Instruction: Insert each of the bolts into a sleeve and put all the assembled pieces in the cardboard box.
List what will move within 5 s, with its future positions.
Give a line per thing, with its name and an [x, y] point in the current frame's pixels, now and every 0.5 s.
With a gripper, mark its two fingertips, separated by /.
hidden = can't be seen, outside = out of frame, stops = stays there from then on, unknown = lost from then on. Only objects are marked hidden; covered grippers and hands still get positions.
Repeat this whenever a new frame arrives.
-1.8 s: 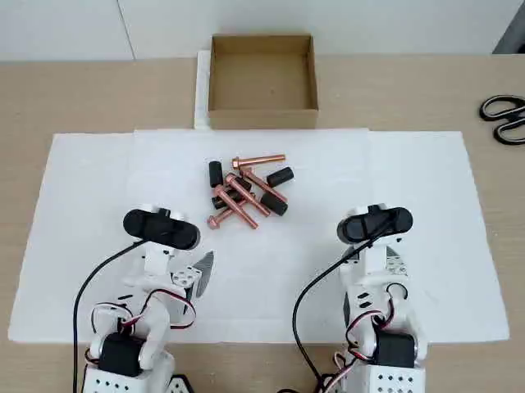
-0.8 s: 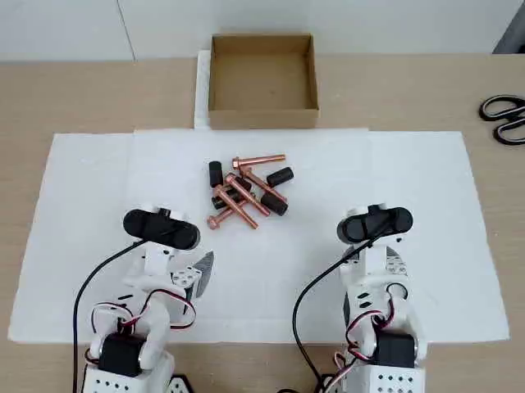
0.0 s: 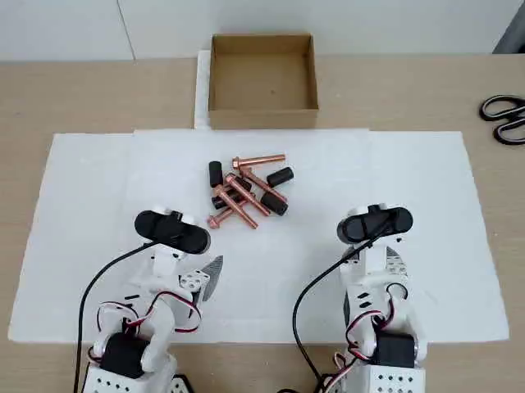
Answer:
left gripper: [179, 245]/[221, 255] [169, 234]/[213, 241] [111, 223]/[157, 221] [71, 228]/[116, 218] [74, 211]/[117, 196] [87, 193]/[129, 175] [97, 193]/[139, 177] stops
right gripper: [349, 239]/[384, 237] [356, 237]/[397, 227] [358, 214]/[395, 205] [322, 217]/[356, 207] [311, 208]/[345, 197] [301, 198]/[335, 187] [271, 202]/[304, 192] [264, 208]/[296, 196] [265, 214]/[295, 200] [265, 214]/[292, 201] [264, 213]/[286, 202]

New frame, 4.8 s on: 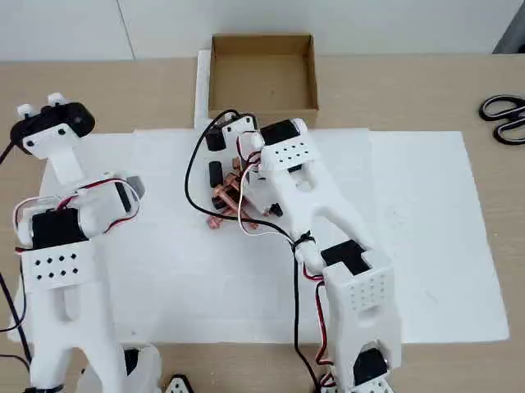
black sleeve: [274, 205] [272, 208] [273, 209] [274, 210] [278, 209] [294, 203] [308, 202] [307, 203] [306, 204] [312, 200] [325, 194]
left gripper: [97, 193]/[139, 177] [97, 193]/[139, 177] [97, 193]/[139, 177] [97, 193]/[139, 177] [97, 192]/[139, 176] [97, 192]/[139, 176] [97, 192]/[139, 176] [97, 192]/[139, 176] [99, 192]/[141, 177] [115, 187]/[157, 175] [146, 174]/[186, 170]
right gripper: [265, 214]/[289, 201] [263, 213]/[282, 202] [265, 214]/[281, 203] [266, 215]/[282, 205] [270, 213]/[287, 203] [285, 205]/[302, 197] [299, 204]/[317, 197] [298, 205]/[316, 198] [297, 206]/[315, 199] [303, 203]/[321, 196] [316, 196]/[335, 190]

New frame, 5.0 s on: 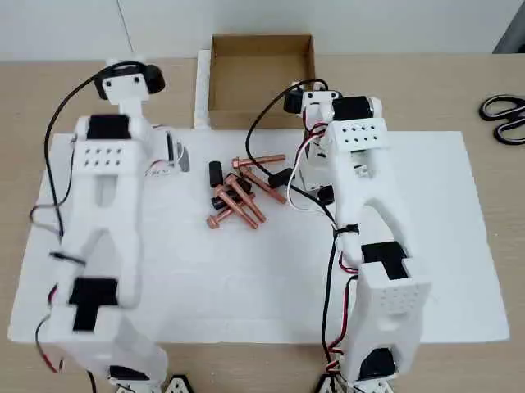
black sleeve: [325, 194] [344, 190] stops
copper bolt: [235, 206] [235, 206] [235, 206] [235, 206] [235, 206] [235, 206] [232, 209] [227, 213] stops
left gripper: [146, 174]/[186, 170] [214, 184]/[252, 187] [217, 200]/[255, 195] [214, 211]/[252, 203] [210, 209]/[247, 198] [206, 212]/[244, 198] [208, 209]/[238, 201] [211, 205]/[230, 201] [215, 206]/[232, 201] [216, 206]/[231, 201] [219, 203]/[233, 200]
right gripper: [316, 196]/[335, 190] [334, 190]/[354, 186] stops

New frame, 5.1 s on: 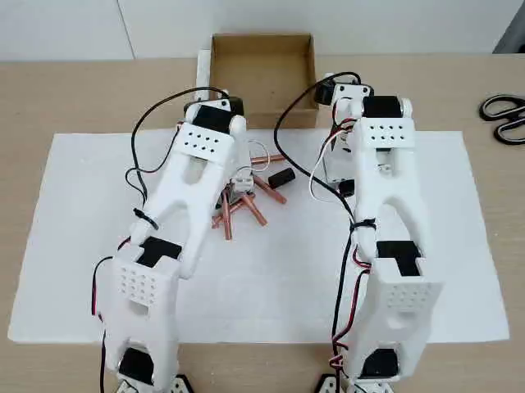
black sleeve: [346, 188] [345, 187] [343, 187] [339, 186] [339, 184] [341, 174] [344, 164] [326, 174] [321, 182] [315, 199] [312, 216]
copper bolt: [226, 211] [200, 198] [170, 212] [169, 213] [169, 209] [168, 191] [167, 172] [156, 170] [164, 196] [195, 204] [227, 195]
left gripper: [219, 202]/[233, 200] [192, 185]/[206, 183] [161, 203]/[175, 200] [162, 205]/[176, 203] [162, 201]/[175, 199] [161, 181]/[175, 180] [161, 161]/[175, 160] [150, 157]/[164, 156] [158, 182]/[172, 183] [190, 190]/[204, 191] [220, 180]/[235, 181]
right gripper: [336, 188]/[356, 183] [335, 187]/[354, 183] [334, 187]/[353, 182] [329, 187]/[349, 182] [329, 185]/[349, 180] [331, 174]/[351, 170] [333, 164]/[354, 160] [322, 168]/[342, 162] [309, 184]/[331, 177] [303, 199]/[325, 192] [301, 216]/[323, 210]

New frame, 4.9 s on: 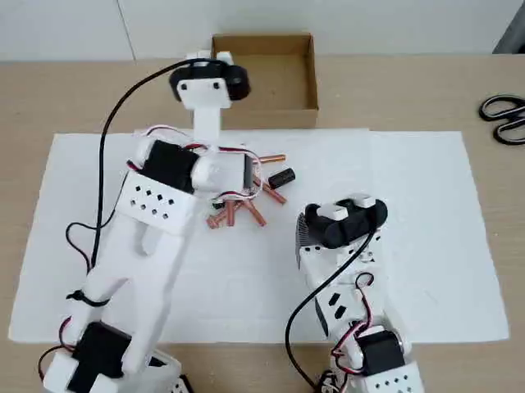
black sleeve: [313, 215] [304, 217] [289, 222] [284, 224] [281, 225] [281, 225] [282, 225] [282, 225] [281, 225] [282, 225] [289, 224]
copper bolt: [231, 200] [199, 161] [219, 160] [240, 165] [259, 170] [267, 174] [269, 176] [274, 186] [276, 193] [276, 196] hidden
left gripper: [225, 184]/[239, 185] [191, 155]/[208, 156] [210, 156]/[228, 157] [232, 162]/[249, 163] [252, 168]/[269, 169] [260, 171]/[277, 173] [262, 174]/[279, 175] [267, 183]/[284, 184] [269, 191]/[285, 192] [268, 197]/[289, 200] [227, 192]/[253, 194]
right gripper: [303, 215]/[324, 210] [293, 218]/[315, 211] [279, 223]/[300, 215] [274, 226]/[295, 218] [271, 228]/[292, 219] [271, 228]/[292, 219] [271, 228]/[292, 219] [271, 228]/[293, 219] [271, 228]/[292, 219] [271, 228]/[292, 219] [278, 225]/[299, 217]

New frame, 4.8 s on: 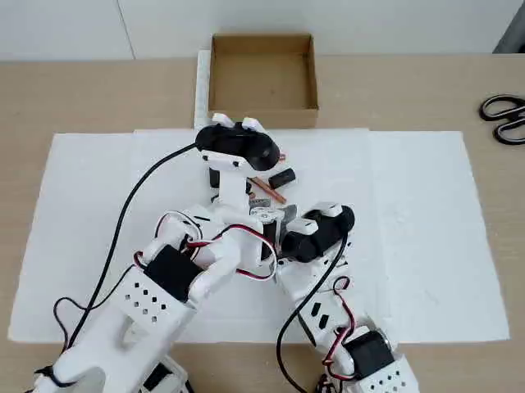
black sleeve: [282, 225] [296, 222] [306, 195] [302, 120] [287, 79] [282, 75] [278, 65] hidden hidden hidden hidden
copper bolt: hidden [301, 215] hidden [297, 77] [287, 75] [281, 71] [277, 60] hidden hidden hidden hidden
left gripper: [267, 200]/[293, 205] [181, 183]/[207, 182] [143, 189]/[170, 185] [141, 197]/[167, 193] stops
right gripper: [272, 228]/[293, 219] [286, 221]/[307, 215] [296, 194]/[317, 188] [293, 122]/[313, 115] [279, 82]/[297, 77] [274, 79]/[292, 73] [270, 68]/[288, 62] [268, 71]/[288, 65] [269, 64]/[297, 57] [270, 54]/[308, 44] [278, 51]/[322, 41]

